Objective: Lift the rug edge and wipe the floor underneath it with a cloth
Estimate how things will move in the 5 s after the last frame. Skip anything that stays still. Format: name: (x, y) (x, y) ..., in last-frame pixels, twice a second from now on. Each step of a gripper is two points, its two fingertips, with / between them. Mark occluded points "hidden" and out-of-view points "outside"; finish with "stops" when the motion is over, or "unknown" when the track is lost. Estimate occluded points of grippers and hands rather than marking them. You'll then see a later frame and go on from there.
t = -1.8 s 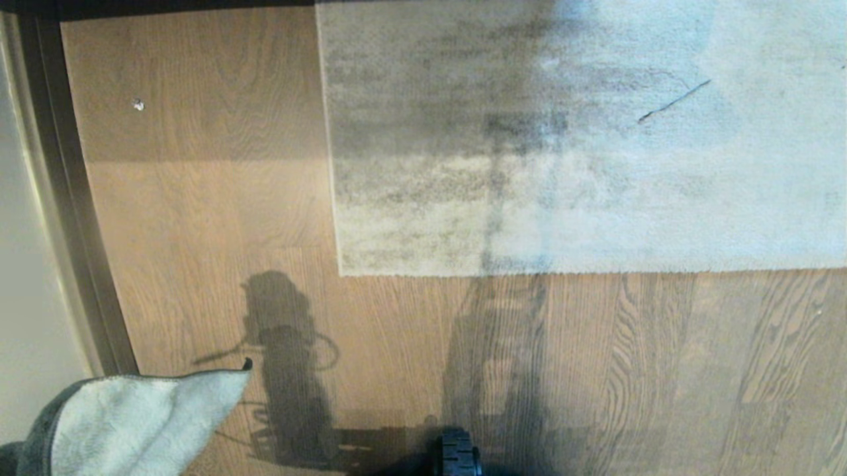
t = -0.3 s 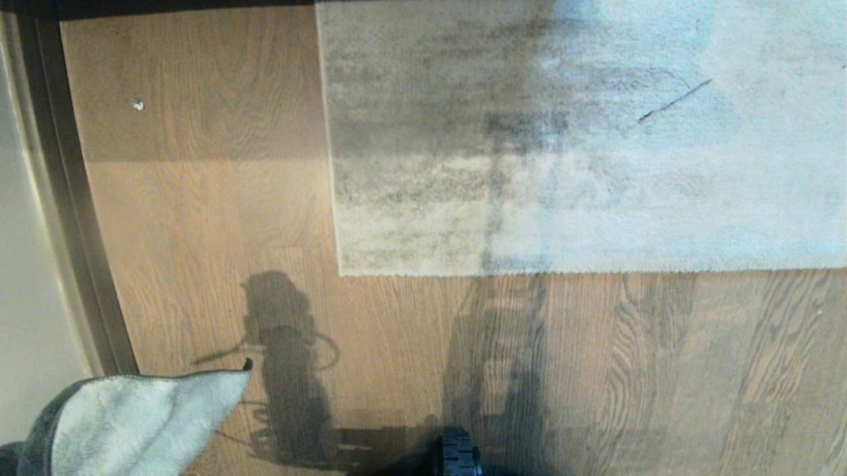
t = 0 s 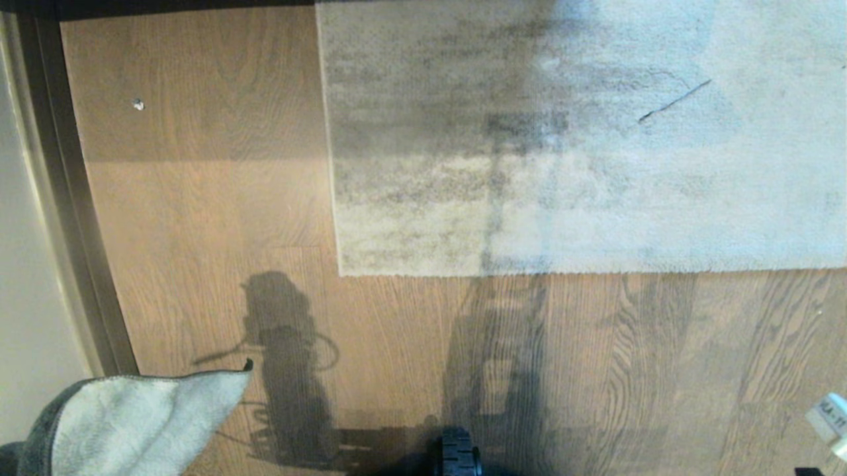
robot's right gripper: outside outside (596, 467)/(596, 466) (560, 438)/(561, 437) (533, 428)/(534, 427) (526, 438)/(526, 437) (519, 440)/(521, 437) (495, 441)/(513, 415) (485, 442)/(511, 412) (460, 411)/(495, 387) (462, 410)/(502, 389)

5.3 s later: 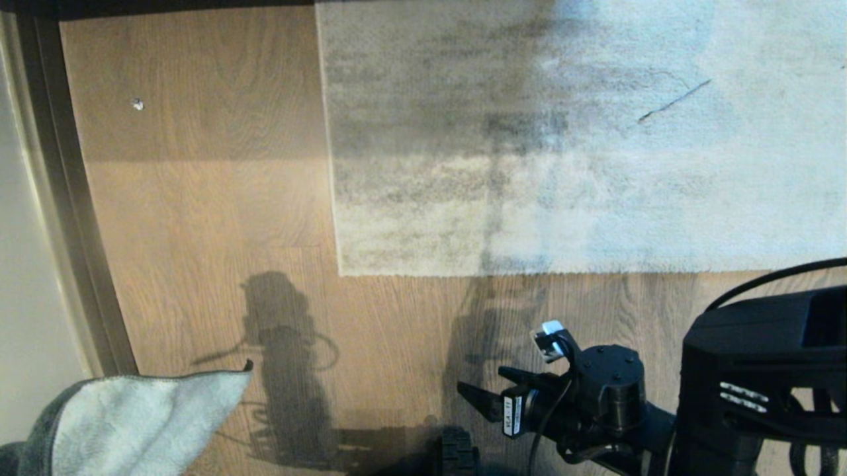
robot's right gripper: (460, 384)/(503, 369) (458, 357)/(501, 356) (460, 350)/(500, 359) (464, 324)/(499, 347) (465, 311)/(498, 340) (459, 290)/(489, 321) (449, 269)/(476, 300) (444, 251)/(469, 283) (439, 243)/(463, 275) (438, 235)/(463, 267) (430, 237)/(457, 270)

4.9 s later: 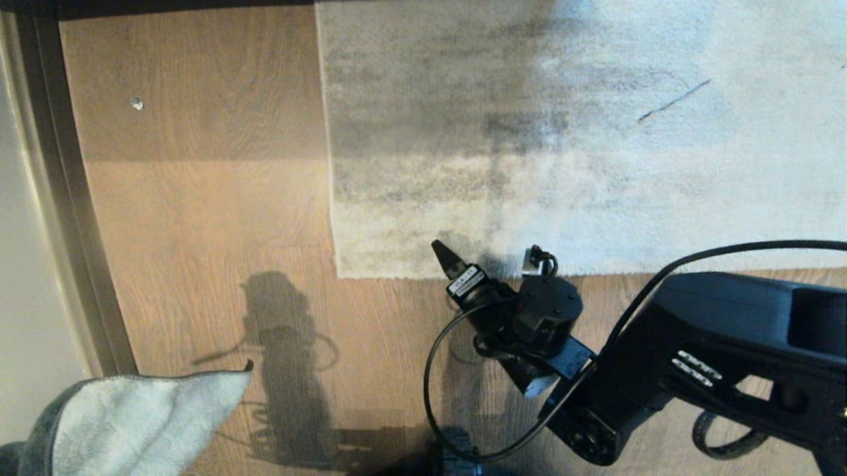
robot's right gripper: (434, 237)/(461, 269) (426, 240)/(455, 273) (428, 235)/(456, 267) (428, 226)/(454, 258) (417, 215)/(444, 250) (411, 229)/(439, 261) (408, 228)/(435, 260) (405, 215)/(431, 248) (399, 207)/(424, 241) (393, 211)/(416, 245) (398, 228)/(410, 244)

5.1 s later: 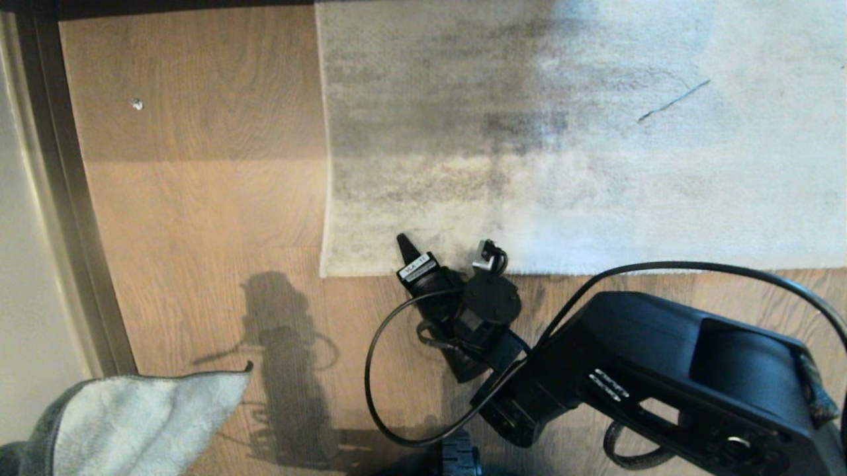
beige and grey rug: (584, 136) (584, 136) (584, 136) (586, 133) (593, 129) (603, 126) (611, 124) (614, 122) stops
robot's right gripper: (400, 234)/(406, 242) (401, 242)/(403, 245) (403, 228)/(405, 231) (413, 215)/(415, 218) (446, 179)/(447, 183) (494, 151)/(494, 156) (509, 126)/(508, 132) (511, 95)/(509, 101) (516, 64)/(513, 72) (528, 47)/(524, 56) (528, 58)/(525, 67)

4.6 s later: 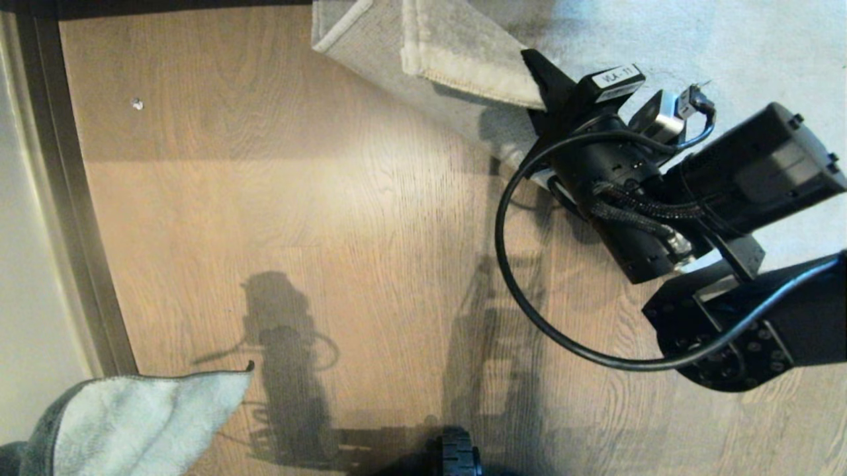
grey cleaning cloth: (126, 431) (117, 424) (116, 396) (116, 367) (199, 348) (288, 329) (342, 302) (388, 273) (413, 250) (420, 239) (414, 227)
robot's left gripper: outside outside outside (52, 404)/(56, 404) (160, 311)/(163, 311) (266, 343)/(269, 344) (330, 315)/(333, 316) (386, 286)/(389, 287) (419, 264)/(422, 264) (431, 247)/(434, 247) (420, 205)/(422, 205)
robot's right gripper: (528, 49)/(524, 58) (528, 59)/(525, 67) (529, 57)/(525, 66) (532, 54)/(528, 62) (533, 54)/(529, 63) (536, 53)/(532, 62) (542, 49)/(538, 58) (541, 53)/(537, 61) (548, 55)/(544, 63) stops

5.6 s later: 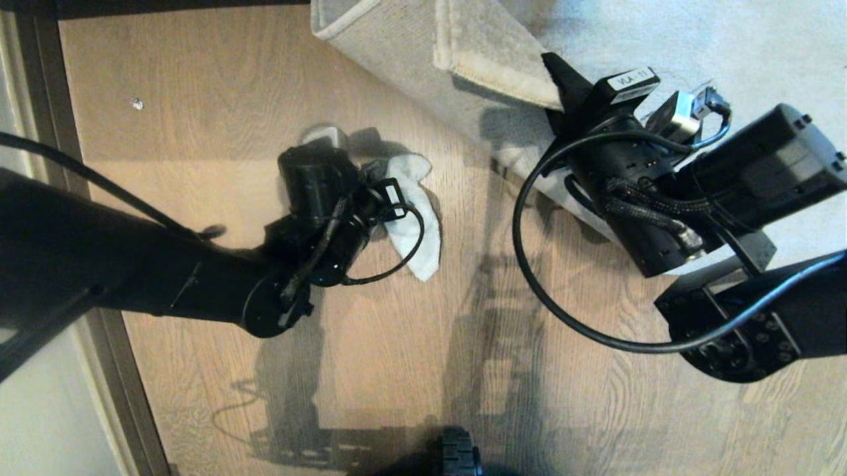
grey cleaning cloth: (400, 209) (366, 191) (328, 177) (312, 205) (364, 241) (417, 261) (433, 259) (433, 251) (423, 235) (415, 218) (381, 194)
robot's left gripper: (386, 183)/(388, 182) (350, 174)/(352, 174) (293, 161)/(295, 160) (272, 197)/(273, 196) (342, 250)/(345, 250) (414, 281)/(416, 281) (434, 274)/(437, 274) (432, 267)/(434, 267) (417, 225)/(419, 225) (401, 203)/(403, 202) (352, 181)/(354, 180)
robot's right gripper: (551, 56)/(547, 64) (547, 60)/(544, 67) (545, 66)/(541, 74) (543, 69)/(540, 77) (542, 72)/(539, 79) (542, 73)/(538, 80) (542, 74)/(539, 81) (543, 74)/(539, 81) (543, 78)/(540, 85) (542, 80)/(539, 87) (538, 84)/(535, 91)

